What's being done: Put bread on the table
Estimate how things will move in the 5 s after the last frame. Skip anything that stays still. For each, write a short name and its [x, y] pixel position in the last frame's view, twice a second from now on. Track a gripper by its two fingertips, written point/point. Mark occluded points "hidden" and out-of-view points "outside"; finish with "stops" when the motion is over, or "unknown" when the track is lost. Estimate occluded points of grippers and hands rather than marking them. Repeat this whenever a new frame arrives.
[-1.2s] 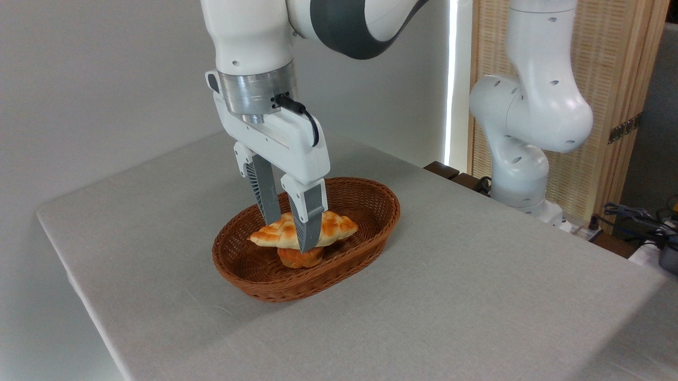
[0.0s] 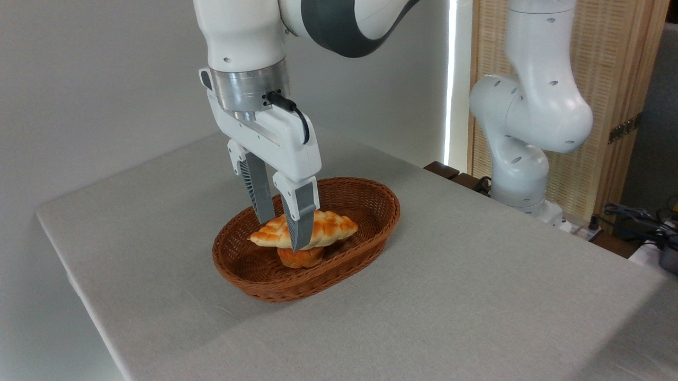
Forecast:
robot gripper: [266, 224]/[298, 250] [270, 225]/[299, 251] [272, 227]/[299, 254] [270, 227]/[297, 255] [272, 226]/[297, 254] [271, 223]/[297, 251] [280, 220]/[303, 248] [290, 218]/[308, 245] [297, 215]/[311, 241] [302, 216]/[314, 243] [303, 220]/[315, 248]

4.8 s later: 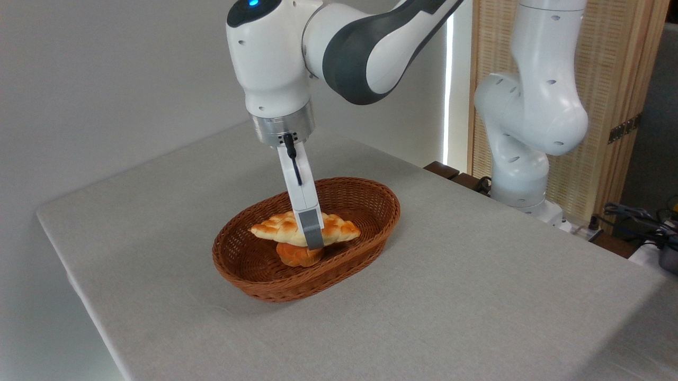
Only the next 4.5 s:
long braided bread: [305, 229] [305, 229] [305, 228] [307, 225] [316, 223] [341, 247] [365, 282] [371, 301] [377, 315] [377, 315]
robot gripper: [304, 220]/[316, 249] [302, 219]/[314, 247] [303, 220]/[314, 245] [306, 221]/[315, 237] [317, 215]/[329, 233] [339, 234]/[362, 256] [356, 261]/[388, 288] [345, 256]/[382, 286] [310, 227]/[347, 257] [278, 200]/[311, 225]

